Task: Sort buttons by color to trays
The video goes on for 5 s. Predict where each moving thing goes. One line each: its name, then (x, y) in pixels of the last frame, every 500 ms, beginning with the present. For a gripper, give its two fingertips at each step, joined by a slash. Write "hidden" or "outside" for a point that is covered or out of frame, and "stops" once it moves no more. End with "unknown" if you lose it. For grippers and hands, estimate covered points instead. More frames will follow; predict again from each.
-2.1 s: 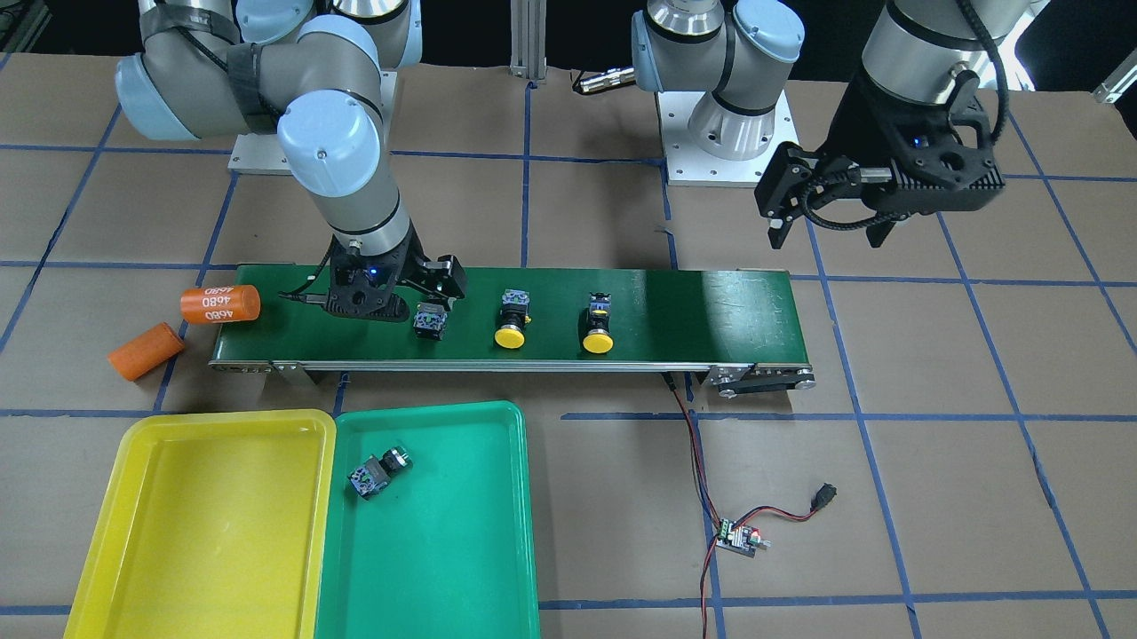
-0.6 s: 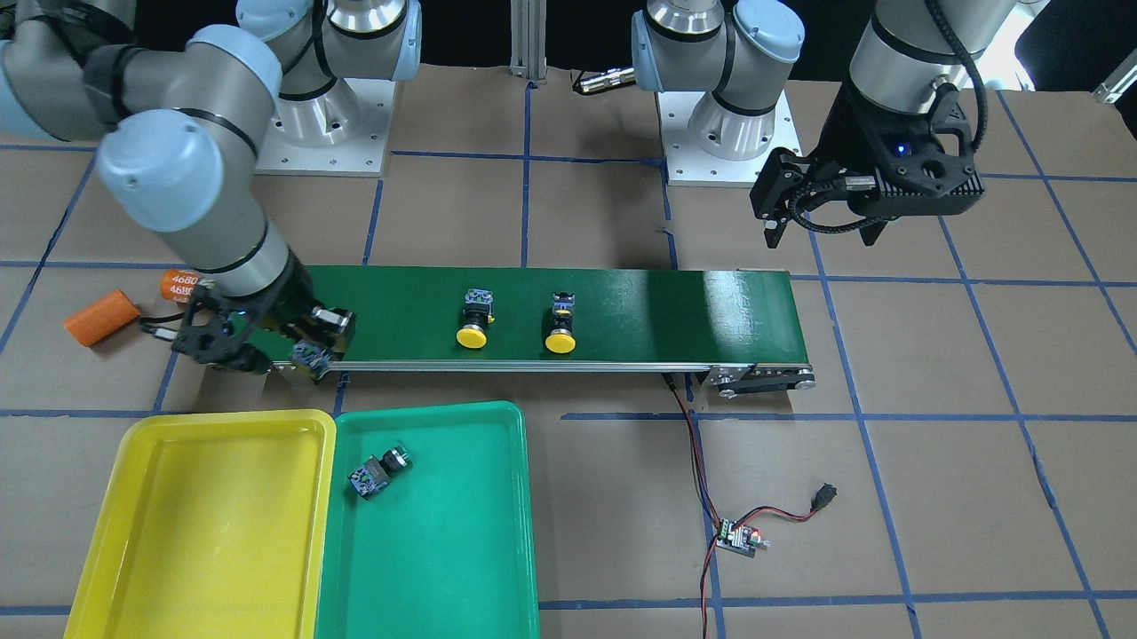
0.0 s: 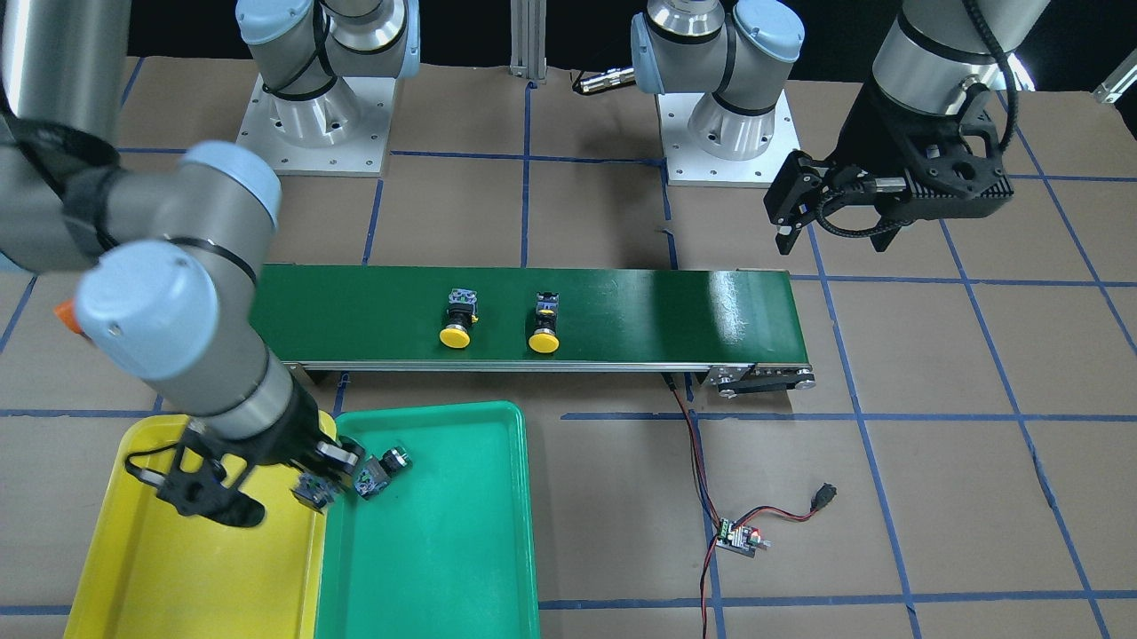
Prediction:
green-capped push button: (316, 486) (363, 514) (411, 541) (423, 548) stops
yellow-capped push button: (458, 319) (446, 319) (433, 319) (421, 319) (408, 319) (395, 319) (380, 323) (330, 373) (279, 423) (229, 473) (227, 474)
yellow-capped push button: (544, 323) (531, 323) (518, 323) (506, 323) (495, 323) (482, 323) (470, 323) (459, 323) (448, 323) (437, 323) (425, 323)
robot's left gripper: (871, 247)/(784, 249) (865, 260)/(779, 263) (861, 252)/(775, 254) (860, 249)/(773, 250) (851, 247)/(765, 247) (850, 245)/(766, 246) (862, 243)/(776, 244) (860, 240)/(774, 241) (869, 219)/(781, 219) (873, 214)/(785, 216) (856, 203)/(770, 204)
robot's right gripper: (344, 476)/(313, 466) (403, 530)/(371, 519) (412, 447)/(342, 429) (409, 319)/(343, 308) (420, 318)/(358, 308) (421, 320)/(364, 310) (404, 319)/(376, 315) (323, 378)/(290, 374) (231, 441)/(196, 439) (247, 415)/(172, 410) (327, 297)/(249, 292)

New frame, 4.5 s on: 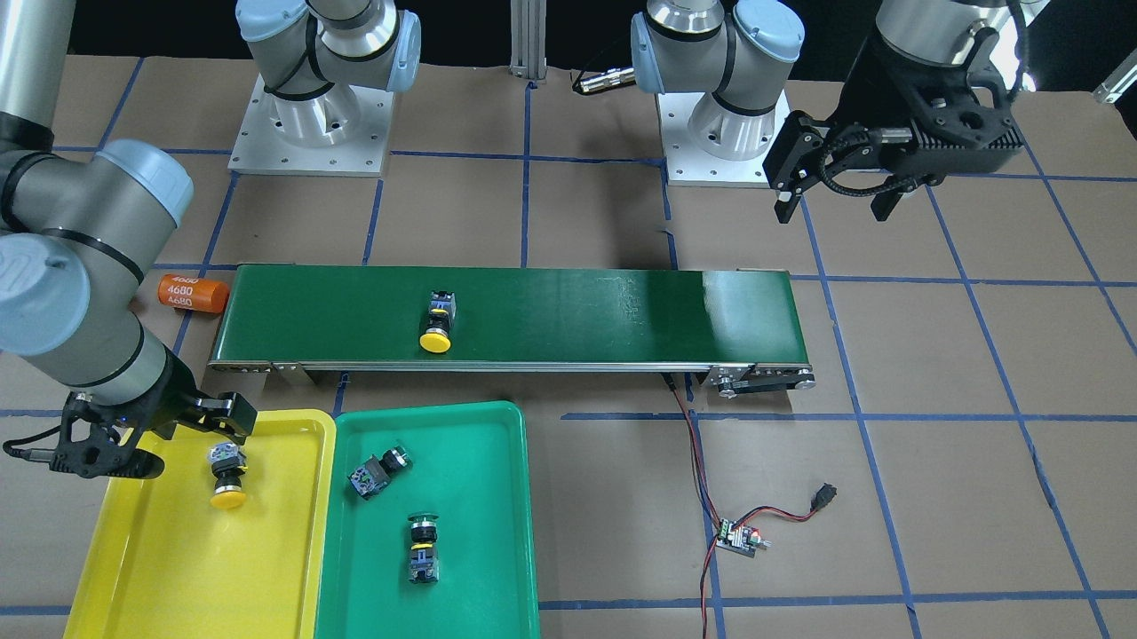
yellow-capped push button: (437, 323) (424, 323) (412, 323) (399, 323) (365, 344) (328, 368) (297, 422) (269, 492) (252, 536) stops
robot's left gripper: (872, 214)/(784, 216) (856, 202)/(770, 204) (852, 204)/(767, 206) (855, 222)/(770, 224) (849, 228)/(765, 229) (839, 225)/(756, 226) (861, 220)/(776, 224) (868, 216)/(781, 221) (868, 219)/(781, 224) (867, 226)/(780, 230) (870, 229)/(783, 233)
robot's right gripper: (248, 412)/(172, 407) (330, 295)/(252, 289) (405, 281)/(336, 277) (423, 305)/(358, 302) (409, 313)/(375, 310) (380, 333)/(356, 331) (286, 439)/(259, 435) (257, 499)/(225, 496) (264, 450)/(185, 444) (301, 263)/(214, 262) (323, 164)/(238, 162)

